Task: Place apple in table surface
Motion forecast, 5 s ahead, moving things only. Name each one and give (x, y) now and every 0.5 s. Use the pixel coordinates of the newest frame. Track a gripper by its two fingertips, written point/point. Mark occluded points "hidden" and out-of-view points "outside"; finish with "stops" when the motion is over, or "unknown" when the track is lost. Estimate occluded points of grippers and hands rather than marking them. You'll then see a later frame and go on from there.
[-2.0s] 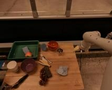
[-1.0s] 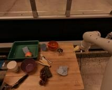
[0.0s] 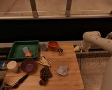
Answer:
robot's right gripper: (73, 51)/(85, 52) (69, 51)/(80, 50) (56, 50)/(67, 47) (50, 50)/(61, 46) (50, 51)/(60, 46) (42, 51)/(51, 45) (29, 51)/(38, 44) (28, 51)/(38, 44) (30, 53)/(39, 46) (24, 54)/(32, 47) (22, 55)/(30, 48)

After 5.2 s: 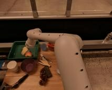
red-yellow apple: (29, 54) (29, 54) (29, 54) (29, 54) (29, 54) (28, 55) (26, 55) (26, 54) (26, 49) (35, 48) (41, 49)
robot's right gripper: (22, 55)/(30, 48) (21, 56)/(29, 49) (22, 56)/(30, 50) (24, 57)/(31, 52) (25, 58)/(32, 53) (26, 57)/(28, 55) (26, 55)/(26, 55) (25, 54)/(26, 54) (26, 48)/(27, 48) (35, 47)/(35, 46) (42, 48)/(43, 47)

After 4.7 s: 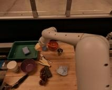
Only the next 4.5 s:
red-yellow apple: (39, 49) (42, 49) (45, 49) (56, 51) (59, 53) (54, 51) (52, 52) (52, 55) (53, 56) (53, 54)
small metal cup: (60, 52) (60, 52) (60, 52) (60, 52) (64, 51) (68, 51) (75, 51) hidden hidden hidden
robot's right gripper: (38, 47)/(39, 47) (42, 48)/(42, 47) (45, 48)/(45, 48) (57, 49)/(57, 49) (60, 52)/(60, 52) (54, 49)/(55, 49) (52, 51)/(53, 51) (50, 54)/(55, 53) (48, 55)/(57, 54) (47, 54)/(56, 53)

